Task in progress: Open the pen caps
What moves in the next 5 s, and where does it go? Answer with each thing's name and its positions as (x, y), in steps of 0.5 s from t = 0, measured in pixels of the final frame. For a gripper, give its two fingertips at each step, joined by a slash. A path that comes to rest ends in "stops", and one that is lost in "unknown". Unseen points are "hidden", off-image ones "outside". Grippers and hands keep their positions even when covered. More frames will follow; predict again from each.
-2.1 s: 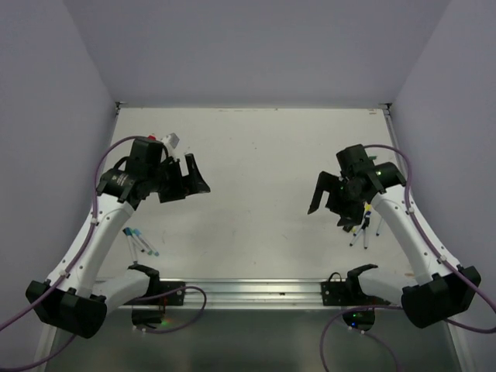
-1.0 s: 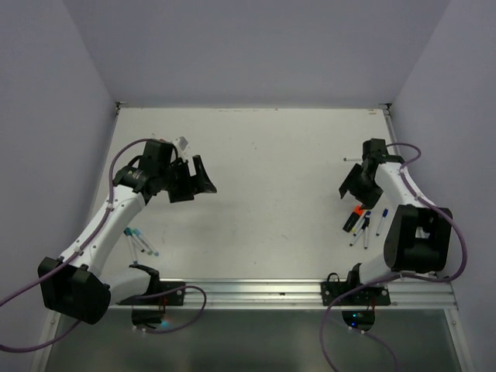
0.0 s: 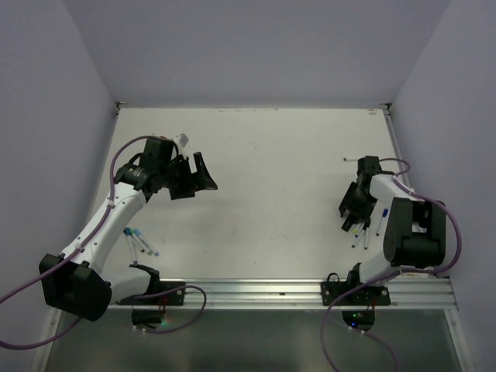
black highlighter with orange tip: (350, 219) (338, 214) (289, 201) (260, 196) (253, 194) (252, 194) (250, 193) (248, 193) (245, 193) (250, 199) (264, 214)
orange highlighter cap: hidden hidden (265, 185) (257, 182) (249, 179) (248, 180) (247, 180) (245, 180) (241, 180) (235, 175) (224, 164)
robot's left gripper: (196, 194)/(217, 187) (197, 189)/(217, 182) (219, 173)/(230, 168) (238, 174)/(246, 170) (243, 177)/(251, 172) (247, 180)/(253, 176) (252, 180)/(254, 178) (250, 182)/(253, 181) (244, 180)/(246, 178) (240, 178)/(242, 176) (227, 162)/(230, 160)
robot's right gripper: (343, 215)/(354, 221) (334, 211)/(341, 213) (278, 190)/(284, 190) (254, 194)/(259, 194) (248, 193)/(254, 194) (248, 193)/(253, 193) (246, 190)/(252, 191) (245, 193)/(251, 194) (240, 192)/(246, 193) (240, 193)/(245, 192) (261, 218)/(268, 218)

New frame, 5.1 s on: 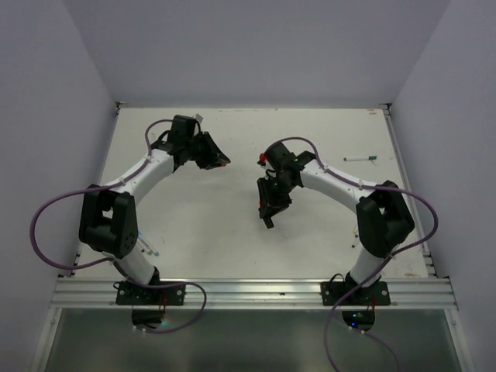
black highlighter with orange tip: (265, 215) (266, 195) (265, 185) stops
orange highlighter cap: (223, 163) (229, 186) (240, 196) (241, 193) stops
robot's left gripper: (226, 163)/(229, 161) (233, 191)/(236, 190) (244, 197)/(246, 196) (243, 193)/(246, 193) (238, 194)/(245, 191) (229, 193)/(241, 189) (212, 192)/(227, 189) (213, 185)/(229, 183) stops
robot's right gripper: (262, 216)/(268, 215) (266, 190)/(273, 190) (262, 185)/(268, 185) (260, 185)/(266, 185) (258, 185)/(267, 185) (255, 184)/(269, 185) (289, 136)/(304, 141) (339, 138)/(349, 146) (349, 145)/(357, 152) (348, 150)/(355, 156) (347, 154)/(354, 160)

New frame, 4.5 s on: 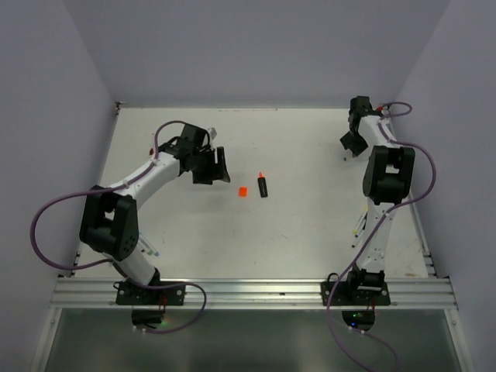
white pen with green end: (359, 159) (359, 160) (360, 161) (360, 160) (349, 158) (283, 165) (248, 178) (242, 182) (240, 182) (236, 184) (238, 188)
green pen cap: hidden hidden (372, 157) hidden hidden (249, 163) (242, 166) (235, 169) (233, 170) (233, 170) (233, 174)
robot's left gripper: (213, 182)/(229, 180) (213, 183)/(229, 181) (213, 184)/(230, 181) (213, 184)/(229, 182) (215, 182)/(231, 180) (225, 167)/(238, 160) (231, 169)/(241, 161) (232, 173)/(241, 166) (237, 168)/(238, 167) stops
robot's right gripper: (348, 150)/(355, 156) (347, 154)/(354, 161) (349, 151)/(357, 157) (352, 161)/(359, 166) (350, 164)/(350, 164) (271, 164)/(272, 164) (248, 186)/(248, 186) (246, 187)/(246, 187) (242, 188)/(243, 188) (237, 188)/(240, 188) (234, 187)/(237, 187)

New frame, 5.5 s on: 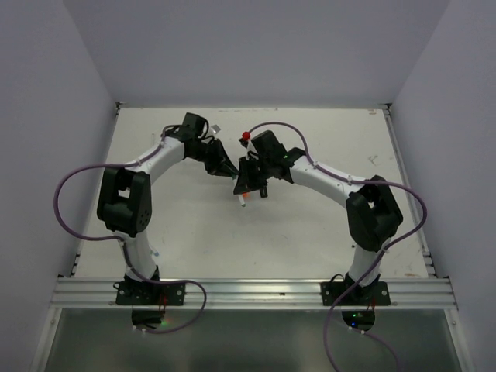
white pen with green end: (239, 191) (238, 192) (241, 218) (251, 230) (265, 225) (268, 223) (264, 223) stops
green pen cap: (234, 177) (232, 178) (221, 159) (217, 160) (227, 202) (237, 227) (242, 233) (243, 236) (249, 236) stops
robot's left gripper: (237, 173)/(238, 172) (236, 174)/(236, 174) (227, 156)/(228, 156) (216, 166)/(216, 166) (229, 214)/(230, 214) (243, 227)/(244, 226) (246, 234)/(247, 234) (244, 235)/(247, 234) (239, 234)/(249, 232) (228, 221)/(242, 221) (231, 211)/(245, 212)
robot's right gripper: (236, 194)/(237, 194) (235, 195)/(237, 195) (237, 219)/(239, 219) (251, 223)/(253, 223) (269, 227)/(271, 227) (266, 225)/(268, 225) (260, 224)/(263, 224) (258, 223)/(265, 223) (262, 223)/(272, 223) (315, 175)/(326, 180) (351, 193)/(359, 198)

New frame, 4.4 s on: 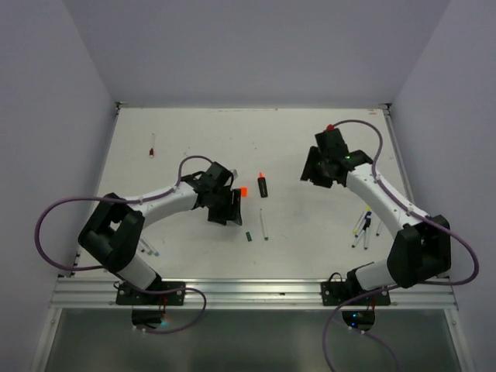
white pen with yellow end: (360, 219) (360, 219) (360, 219) (360, 219) (360, 219) (337, 201) (295, 194) (271, 200) (262, 199) (260, 201) (267, 207)
yellow pen cap: (367, 208) (367, 208) (367, 208) hidden hidden (320, 169) (294, 177) (267, 184) (259, 184) (257, 185) (250, 183)
robot's left gripper: (227, 223)/(241, 223) (231, 211)/(245, 213) (230, 208)/(244, 209) (230, 209)/(244, 210) (230, 209)/(244, 210) (236, 200)/(248, 200) (250, 185)/(260, 181) (257, 187)/(267, 182) (261, 188)/(266, 185) (264, 187)/(266, 186) (257, 185)/(259, 184)
robot's right gripper: (303, 179)/(314, 182) (351, 189)/(360, 194) (356, 207)/(363, 211) (359, 217)/(365, 221) (357, 221)/(360, 223) (341, 203)/(343, 203) (284, 201)/(287, 201) (267, 204)/(269, 204) (261, 202)/(263, 202) (256, 201)/(261, 202) (254, 209)/(256, 209)

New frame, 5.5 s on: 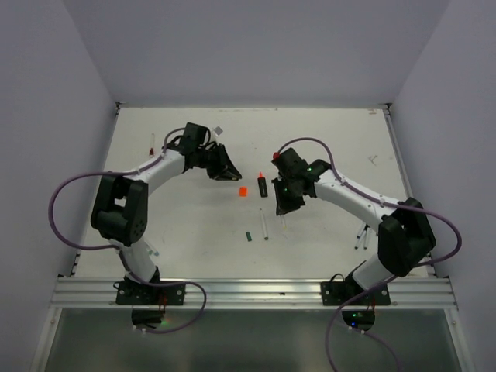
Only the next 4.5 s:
white pen with yellow end: (282, 216) (273, 219) stops
yellow pen cap: (236, 177) (232, 221) (236, 233) (240, 234) (246, 232) stops
robot's left gripper: (239, 180)/(241, 179) (236, 222)/(238, 222) (240, 234)/(242, 233) (241, 238)/(243, 237) (240, 238)/(245, 236) (222, 211)/(237, 207) (181, 127)/(197, 118) (152, 137)/(167, 131) (144, 147)/(156, 142) (149, 152)/(159, 148)
robot's right gripper: (279, 213)/(280, 213) (270, 218)/(272, 218) (268, 219)/(270, 219) (267, 219)/(270, 219) (265, 220)/(271, 219) (265, 210)/(277, 209) (261, 214)/(274, 212) (264, 213)/(276, 210) (268, 209)/(280, 206) (269, 209)/(280, 207)

